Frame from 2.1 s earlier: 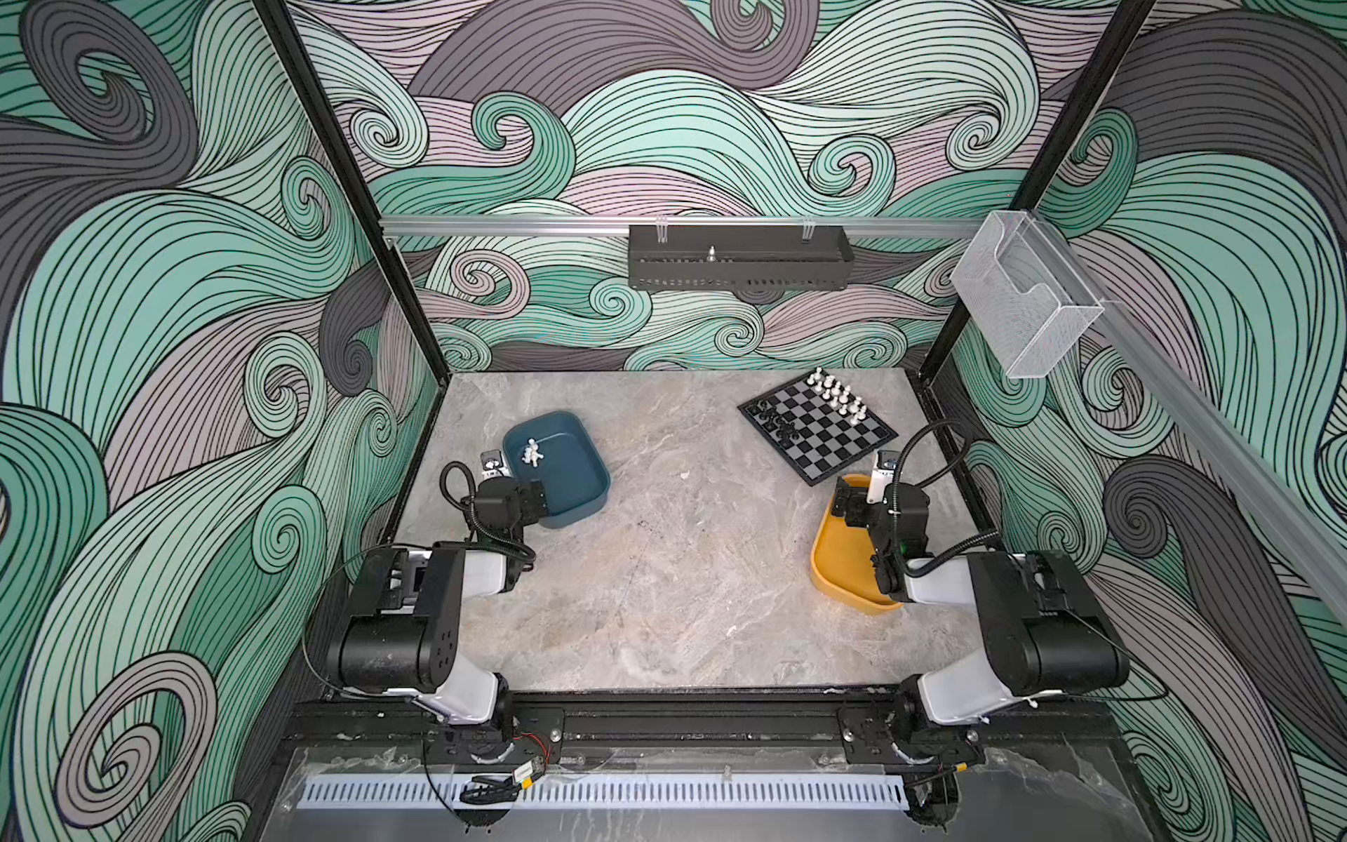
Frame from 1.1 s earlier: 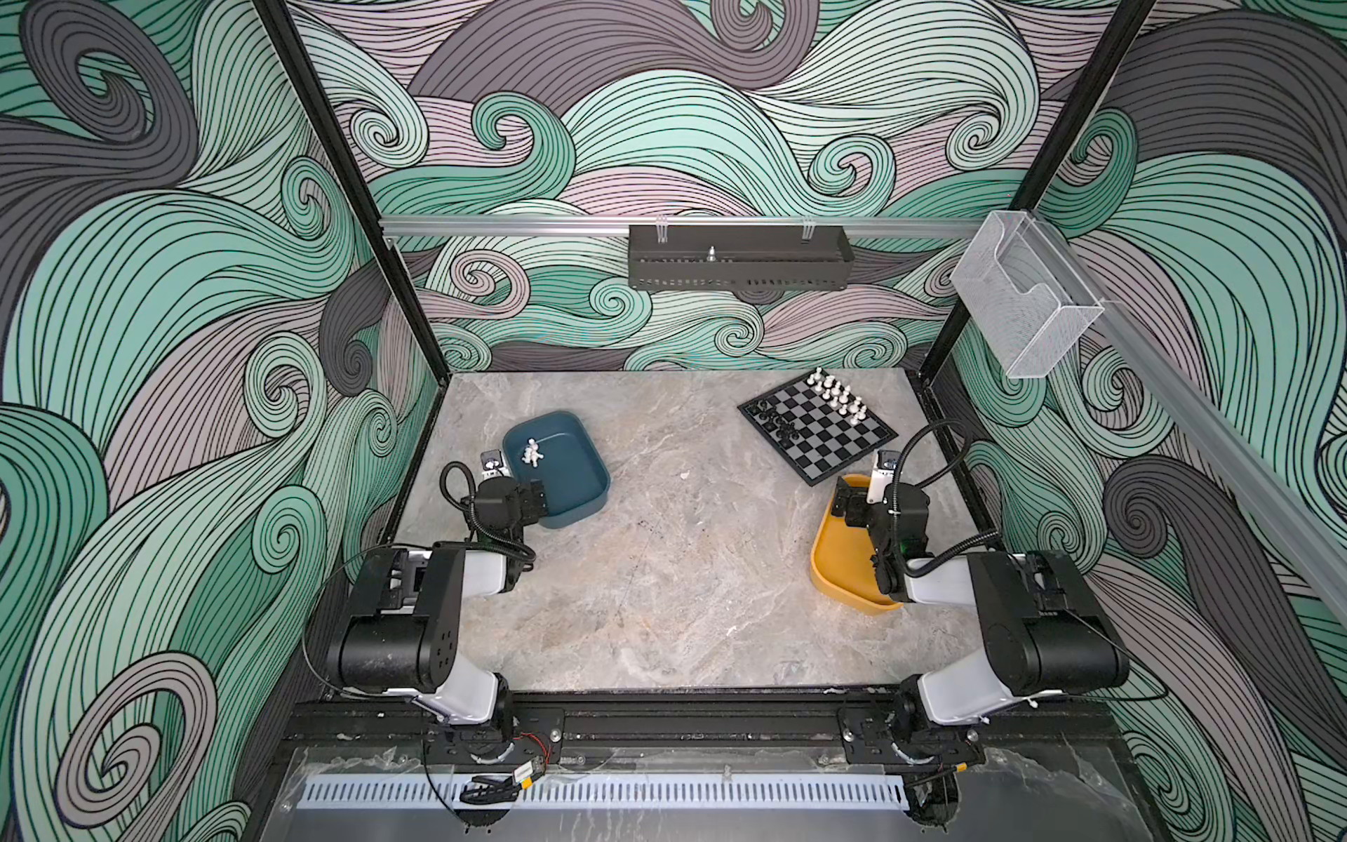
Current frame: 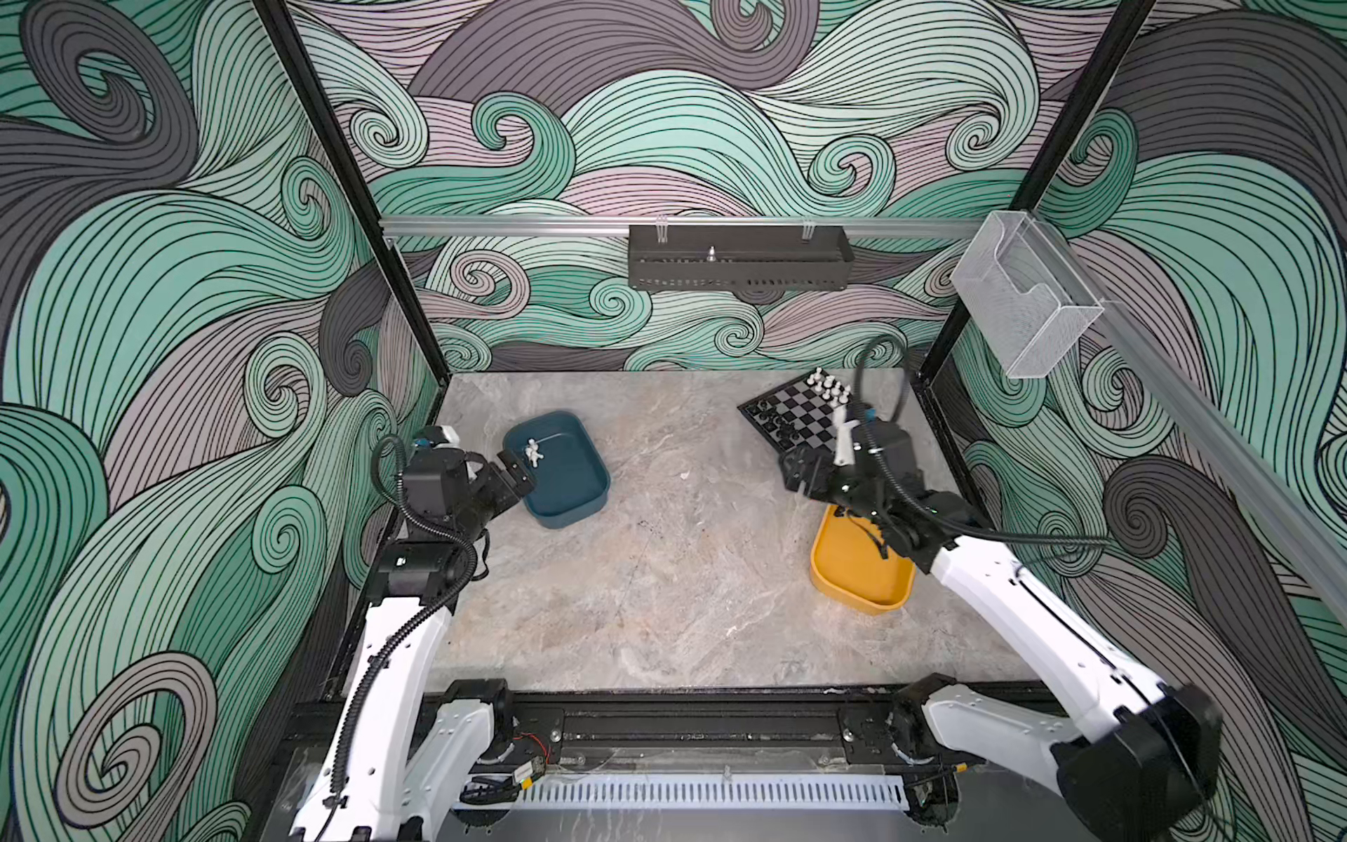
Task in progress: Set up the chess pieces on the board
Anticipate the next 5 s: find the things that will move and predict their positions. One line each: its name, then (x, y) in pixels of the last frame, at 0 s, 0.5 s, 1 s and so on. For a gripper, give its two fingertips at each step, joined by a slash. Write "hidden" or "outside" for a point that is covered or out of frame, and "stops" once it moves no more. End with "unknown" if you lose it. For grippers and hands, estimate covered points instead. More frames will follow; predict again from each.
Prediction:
chessboard: (817, 425) (817, 425) (817, 425) (817, 425) (817, 425) (812, 421) (797, 418) (768, 434) (751, 480) (737, 528) (739, 528)
yellow tray: (863, 543) (878, 546) (909, 549) (918, 549) (911, 552) (911, 552) (911, 552) (911, 552) (918, 548) stops
robot's left gripper: (479, 486)/(526, 456) (579, 545)/(626, 542) (590, 547)/(636, 545) (612, 531)/(655, 525) (614, 526)/(657, 521) (615, 524)/(658, 519) (613, 522)/(657, 517) (612, 522)/(656, 516) (617, 498)/(661, 491) (605, 507)/(650, 499) (619, 506)/(657, 497)
robot's right gripper: (783, 458)/(828, 469) (750, 529)/(800, 532) (805, 521)/(854, 541) (831, 465)/(854, 489) (828, 456)/(843, 476) (827, 452)/(835, 463) (815, 456)/(818, 460) (797, 474)/(799, 477) (780, 533)/(784, 536) (784, 589)/(794, 593) (794, 566)/(822, 578)

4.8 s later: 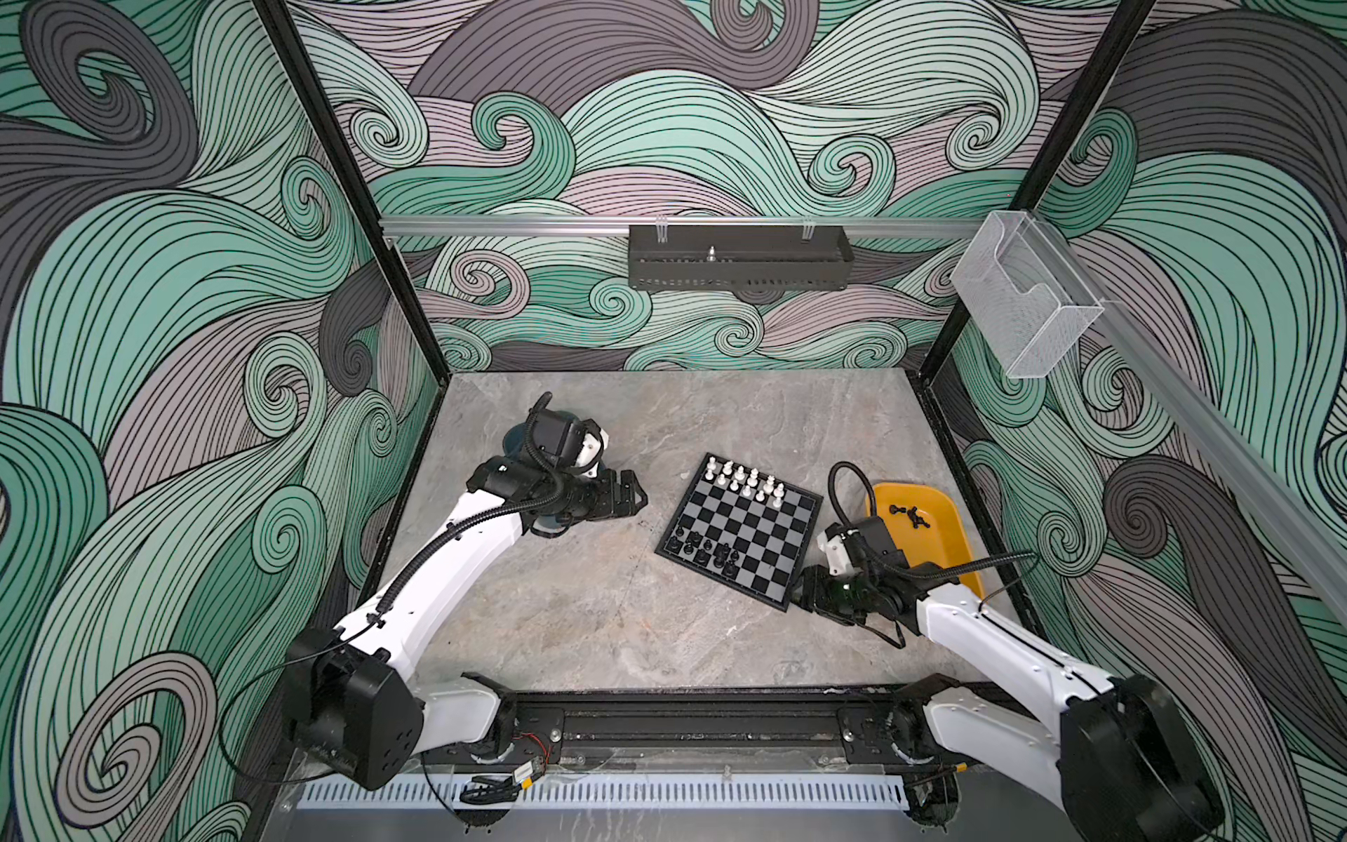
chessboard: (739, 528) (739, 528) (739, 528) (730, 530) (711, 556) stops
yellow tray: (926, 545) (923, 549) (922, 549) (919, 549) (918, 549) (920, 549) (920, 549) (893, 554) (859, 559) stops
black chess piece: (913, 514) hidden hidden hidden hidden hidden hidden hidden hidden hidden (867, 533)
robot's left gripper: (602, 507)/(646, 499) (653, 496)/(682, 488) (669, 497)/(694, 491) (677, 510)/(689, 506) (644, 556)/(656, 552) (609, 518)/(651, 506) (587, 525)/(636, 526) (586, 529)/(635, 531) (584, 527)/(633, 530) (590, 529)/(638, 531) (595, 531)/(642, 534)
robot's right gripper: (786, 595)/(808, 604) (804, 553)/(833, 570) (792, 533)/(815, 547) (775, 528)/(794, 538) (750, 540)/(769, 547) (815, 468)/(860, 491) (870, 535)/(910, 563) (837, 544)/(860, 557) (780, 548)/(803, 556) (859, 513)/(881, 522) (864, 520)/(879, 523)

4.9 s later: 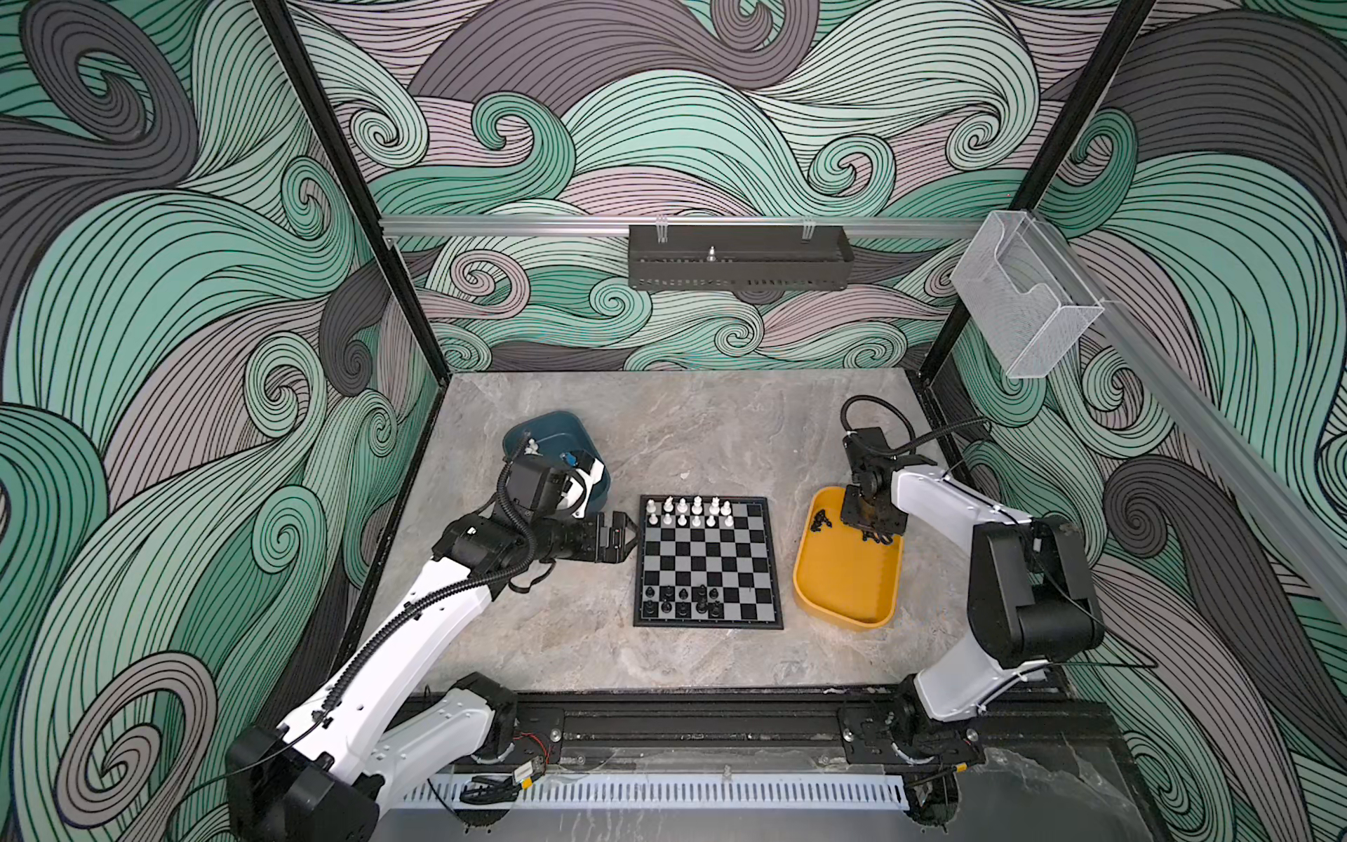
black chess piece: hidden hidden (852, 520) (852, 520) (825, 520) hidden hidden hidden hidden hidden hidden
robot's right gripper: (864, 521)/(880, 525) (865, 517)/(876, 520) (867, 517)/(874, 520) (866, 519)/(869, 520) (853, 494)/(856, 495) (752, 574)/(755, 573) (724, 589)/(727, 588) (725, 586)/(729, 585) (726, 586)/(729, 585) (725, 587)/(731, 585) (723, 579)/(739, 574)

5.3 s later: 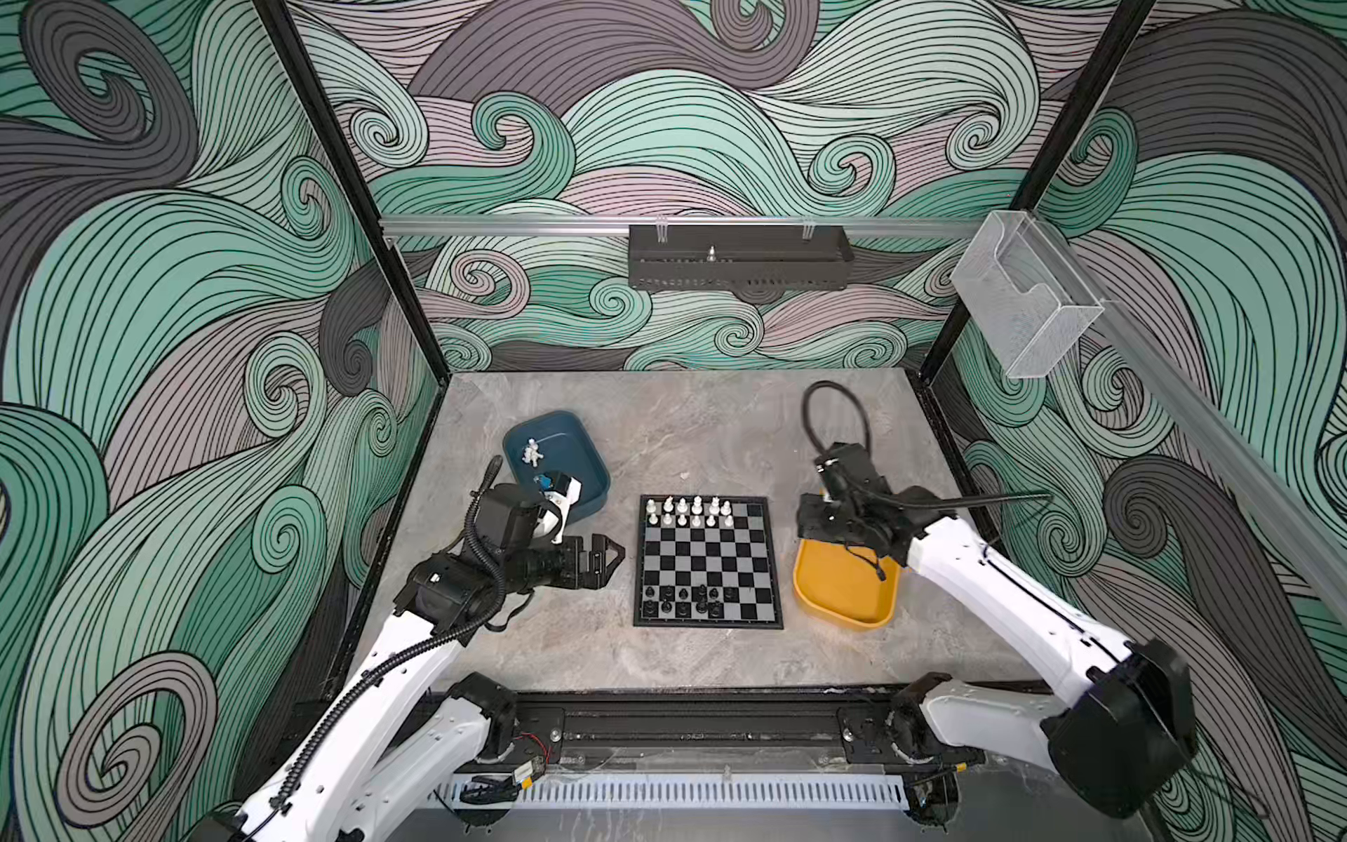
black chess piece: hidden (867, 533) (867, 533) (867, 528) (867, 528) (867, 528) (866, 528) (865, 528) hidden hidden (860, 504)
robot's right gripper: (797, 518)/(828, 522) (852, 518)/(873, 527) (848, 514)/(870, 523) (846, 511)/(868, 520) (844, 519)/(859, 523) (841, 518)/(859, 524) (838, 517)/(864, 537) (843, 511)/(863, 532) (848, 507)/(862, 525) (847, 505)/(870, 520) (836, 492)/(862, 502)

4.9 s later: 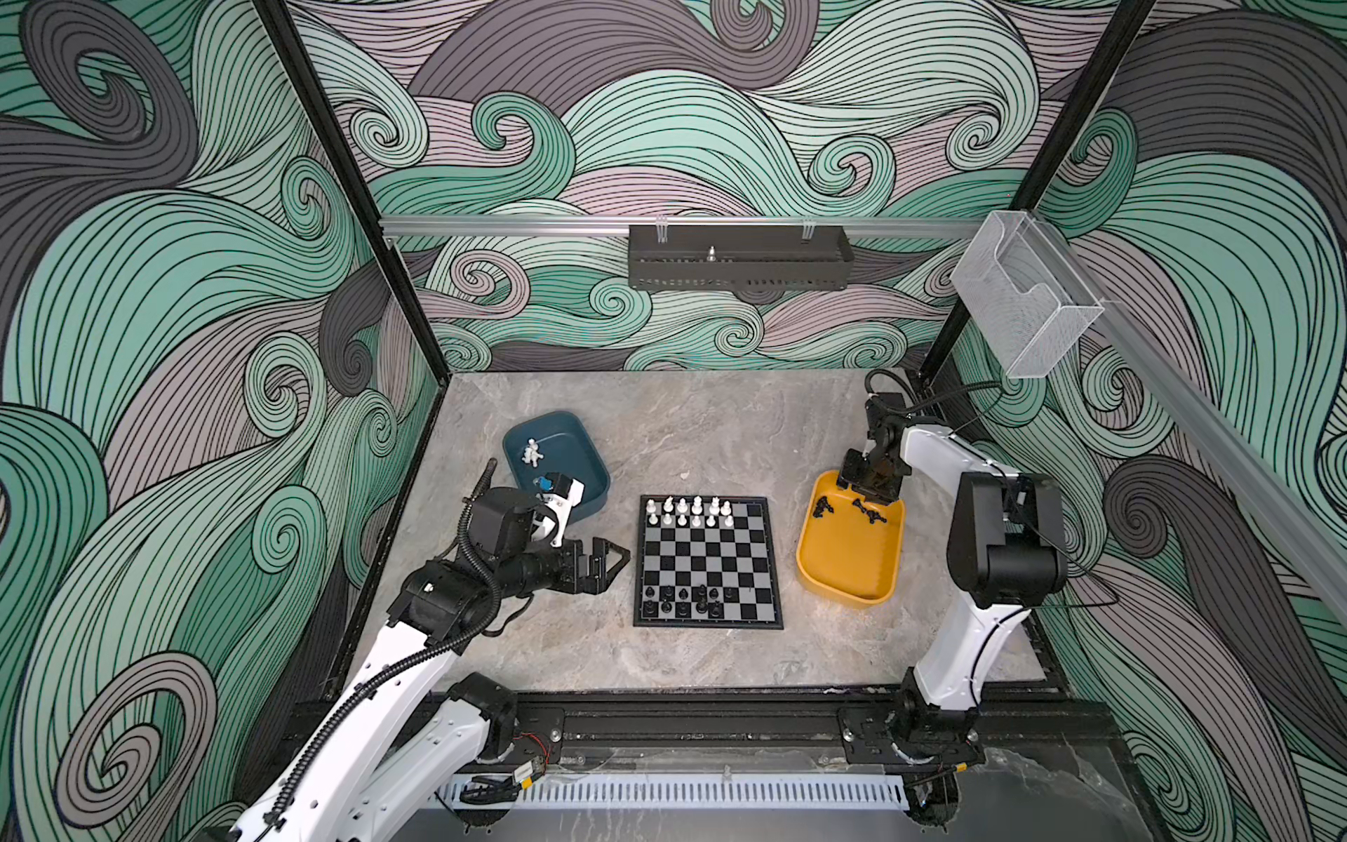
robot's right gripper: (840, 487)/(866, 498) (829, 491)/(853, 501) (832, 504)/(845, 508) (847, 498)/(870, 508) (862, 503)/(884, 512) (860, 508)/(869, 512) (856, 533)/(859, 534) (840, 536)/(853, 542) (840, 530)/(855, 536) (842, 524)/(858, 529) (845, 522)/(854, 525)

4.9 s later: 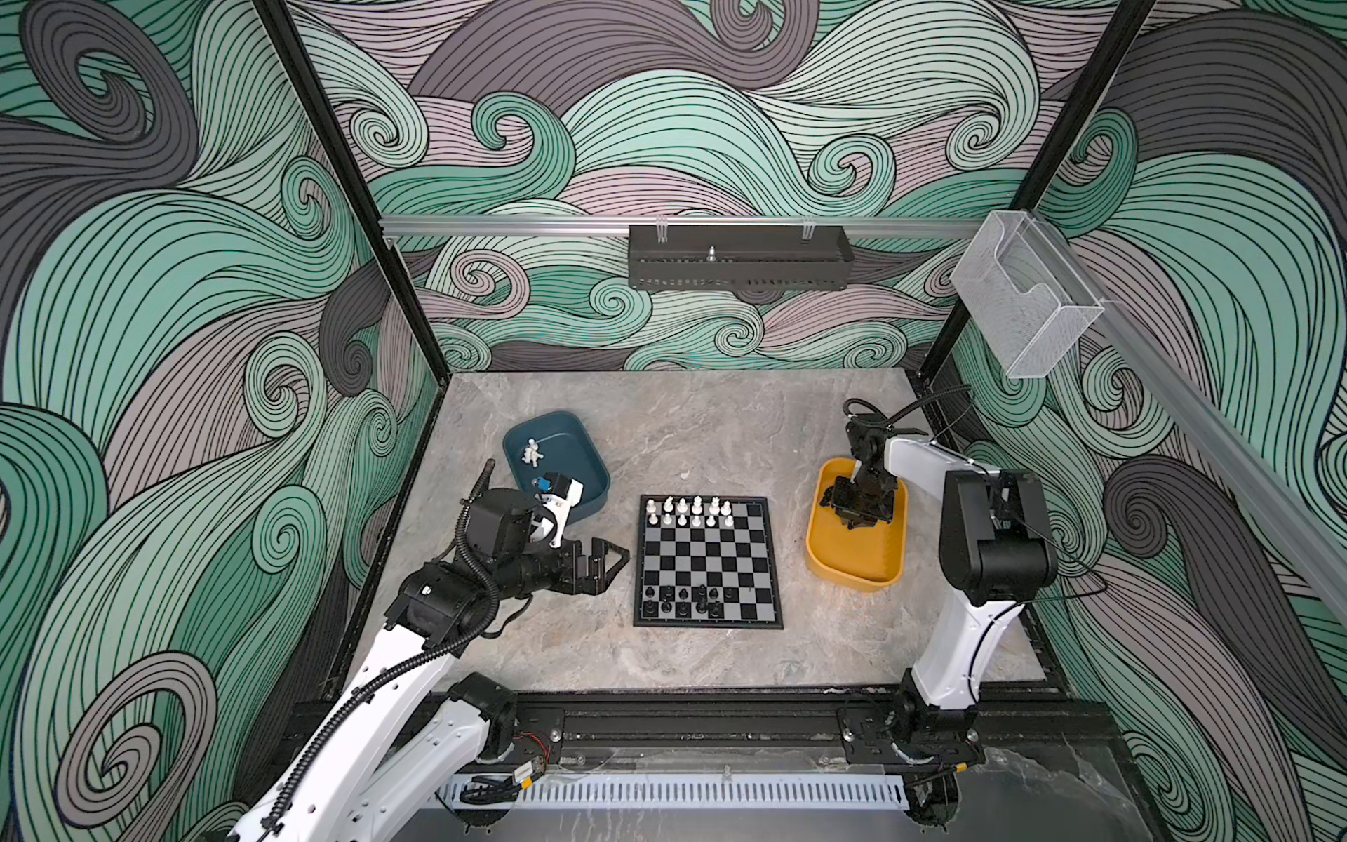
black chess piece: hidden hidden hidden hidden hidden hidden hidden hidden (835, 498) (820, 483) (779, 495)
robot's left gripper: (582, 548)/(628, 554) (582, 548)/(628, 554) (582, 548)/(627, 554) (582, 549)/(628, 554) (583, 549)/(628, 555) (583, 549)/(628, 555) (583, 549)/(628, 555) (582, 549)/(628, 555) (599, 540)/(639, 541) (696, 507)/(726, 521) (760, 490)/(775, 501)
robot's right gripper: (845, 522)/(854, 525) (843, 524)/(850, 527) (834, 532)/(845, 537) (836, 529)/(853, 534) (835, 525)/(850, 530) (833, 525)/(847, 530) (832, 527)/(845, 531) (834, 530)/(841, 533) (842, 507)/(848, 511) (817, 474)/(819, 481) (784, 480)/(783, 488)

